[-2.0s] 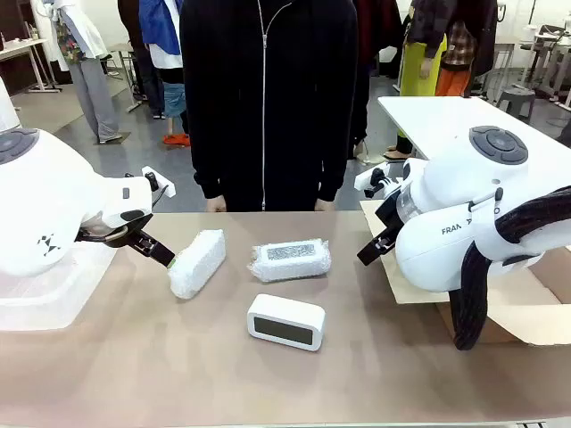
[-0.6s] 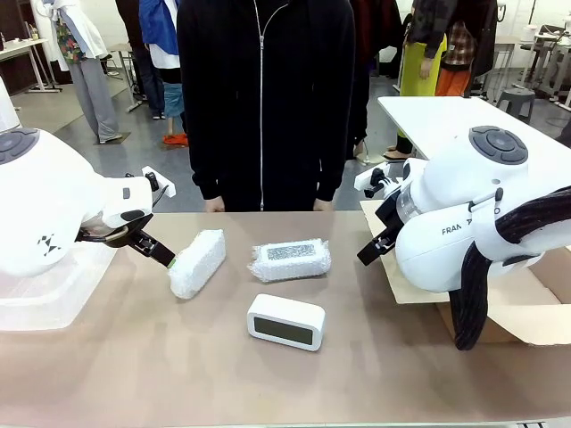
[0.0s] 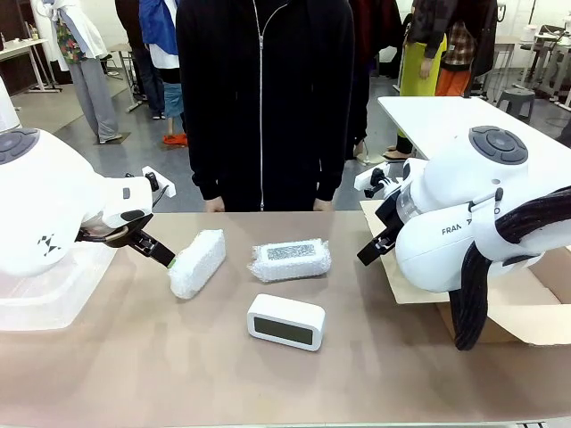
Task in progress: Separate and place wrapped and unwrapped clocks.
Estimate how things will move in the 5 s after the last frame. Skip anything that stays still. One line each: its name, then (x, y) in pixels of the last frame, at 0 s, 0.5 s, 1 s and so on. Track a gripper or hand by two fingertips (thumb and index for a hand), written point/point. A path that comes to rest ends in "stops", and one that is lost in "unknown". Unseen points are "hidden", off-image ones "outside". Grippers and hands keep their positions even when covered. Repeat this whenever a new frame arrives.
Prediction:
robot's left gripper: (170, 262)/(140, 243) (170, 262)/(140, 243) (170, 262)/(140, 243) (170, 262)/(140, 243) (170, 262)/(140, 243) (166, 239)/(135, 221) (149, 210)/(120, 188) (128, 199)/(105, 172) (89, 199)/(69, 174) (79, 198)/(59, 171) (79, 198)/(60, 171)
robot's right gripper: (393, 239)/(364, 260) (393, 239)/(364, 260) (393, 239)/(364, 260) (393, 239)/(364, 260) (393, 239)/(364, 260) (388, 216)/(358, 239) (373, 199)/(347, 227) (390, 186)/(369, 217) (409, 173)/(389, 205) (415, 173)/(396, 205) (416, 171)/(396, 203)

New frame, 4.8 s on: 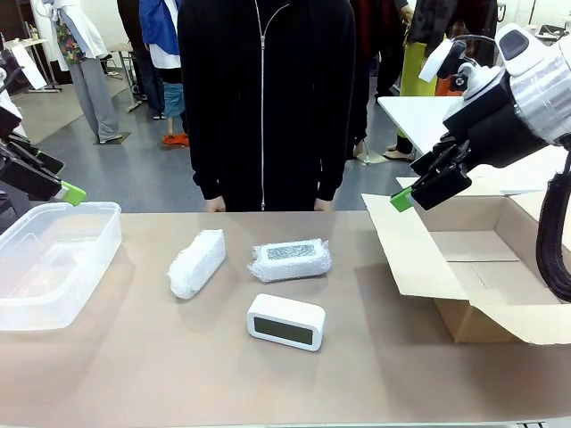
hand on the left: (223, 215)/(217, 221) (223, 213)/(216, 218) (216, 159)/(209, 163) (213, 141)/(208, 147) (216, 155)/(205, 169) (218, 159)/(197, 183) (223, 162)/(197, 190) (229, 162)/(203, 189) stops
robot's right gripper: (416, 171)/(396, 203) (416, 171)/(396, 203) (416, 171)/(396, 203) (416, 171)/(396, 203) (416, 171)/(396, 203) (416, 171)/(396, 203) (416, 171)/(396, 203) (416, 171)/(396, 203) (416, 171)/(396, 203) (416, 171)/(396, 203) (402, 173)/(382, 203)

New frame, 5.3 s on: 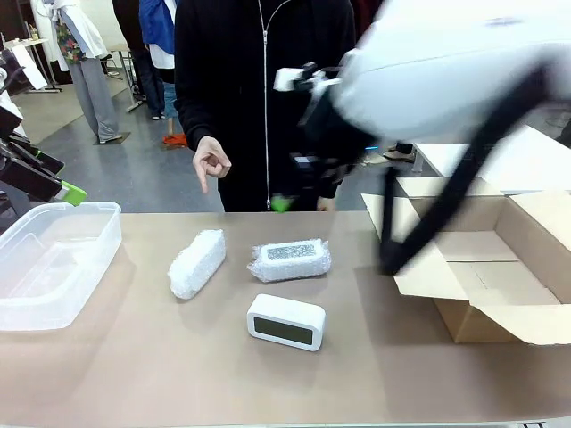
bubble-wrapped clock: (197, 263) (197, 263) (197, 263) (197, 263) (197, 263) (197, 263) (197, 263) (197, 263) (196, 261) (185, 238) (182, 210)
robot's right gripper: (321, 192)/(283, 207) (276, 199)/(232, 192) (267, 204)/(221, 201) (242, 248)/(198, 236) (219, 250)/(183, 231) (218, 253)/(184, 237) (220, 263)/(188, 248) (210, 263)/(190, 254) (201, 263)/(198, 261) (198, 240)/(177, 232) (206, 203)/(178, 198)

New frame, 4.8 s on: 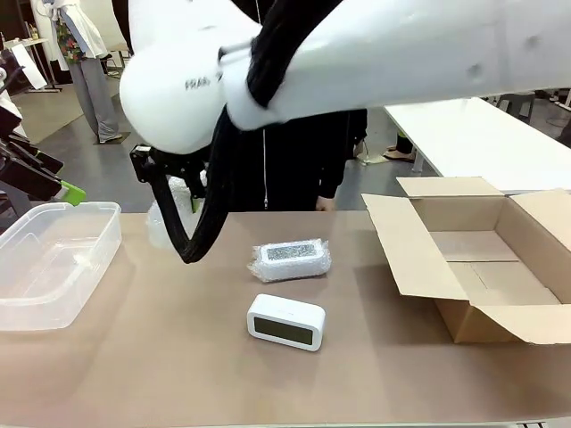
bubble-wrapped clock: (176, 210) (191, 210) (205, 210) (214, 210) (219, 202) (273, 157) (442, 103) (496, 118) (512, 153) (511, 190) (500, 219)
robot's right gripper: (193, 210)/(167, 202) (232, 199)/(201, 196) (232, 200)/(202, 198) (233, 200)/(202, 197) (233, 200)/(202, 197) (278, 147)/(244, 146) (464, 82)/(427, 79) (526, 135)/(492, 131) (524, 130)/(490, 127) (524, 177)/(496, 176) (507, 224)/(483, 223)

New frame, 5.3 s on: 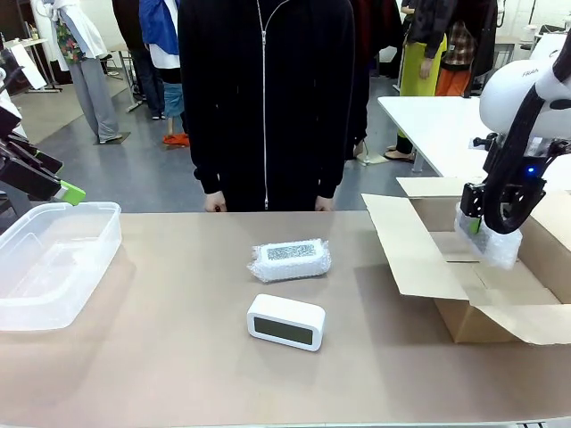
bubble-wrapped clock: (488, 234) (485, 270) (486, 275) stops
robot's right gripper: (498, 231)/(475, 230) (504, 231)/(469, 229) (514, 225)/(470, 221) (545, 185)/(489, 182) (547, 171)/(489, 168) (551, 164)/(492, 161) (551, 166)/(492, 162) (548, 165)/(490, 163) (440, 170)/(409, 181) (393, 181)/(393, 196) (389, 171)/(389, 190)

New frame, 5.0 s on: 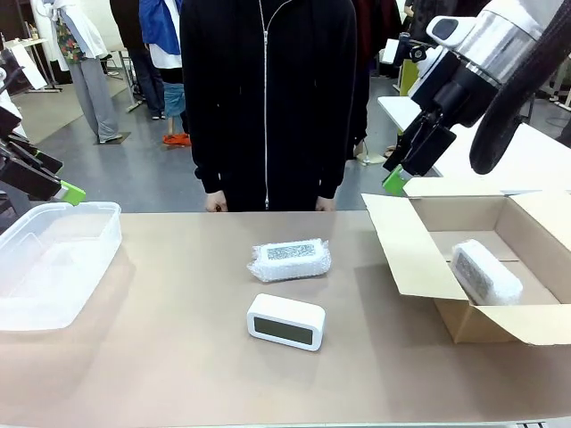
hand on the left: (225, 211)/(218, 215) (225, 211)/(218, 215) (225, 211)/(218, 215) (216, 212)/(208, 215) (210, 212)/(203, 216) (217, 212)/(210, 215) (225, 211)/(218, 215) stops
hand on the right: (318, 211)/(324, 216) (316, 211)/(322, 215) (309, 200)/(317, 202) (283, 175)/(300, 188) (270, 170)/(292, 197) (273, 169)/(295, 197) (277, 170)/(297, 199) (278, 170)/(297, 199) outside outside outside
robot's right gripper: (389, 171)/(389, 190) (390, 169)/(387, 190) (390, 169)/(387, 190) (390, 169)/(387, 190) (390, 169)/(387, 190) (390, 169)/(387, 190) (390, 169)/(387, 190) (344, 175)/(342, 197) (305, 206)/(312, 230) (302, 207)/(311, 230) (296, 215)/(303, 240)

